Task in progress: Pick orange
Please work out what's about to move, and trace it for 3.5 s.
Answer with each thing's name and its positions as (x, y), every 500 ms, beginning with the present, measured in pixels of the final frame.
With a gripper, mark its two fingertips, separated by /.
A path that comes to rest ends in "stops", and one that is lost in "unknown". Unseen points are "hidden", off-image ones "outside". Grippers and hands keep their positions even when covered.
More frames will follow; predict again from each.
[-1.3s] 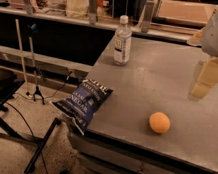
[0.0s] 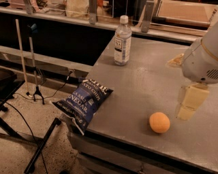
robot gripper: (167, 64)/(182, 120) (162, 75)/(176, 130) (159, 81)/(173, 137) (157, 86)/(171, 142) (156, 91)/(170, 145) (154, 95)/(168, 146) (152, 108)/(158, 136) (153, 109)/(159, 132)

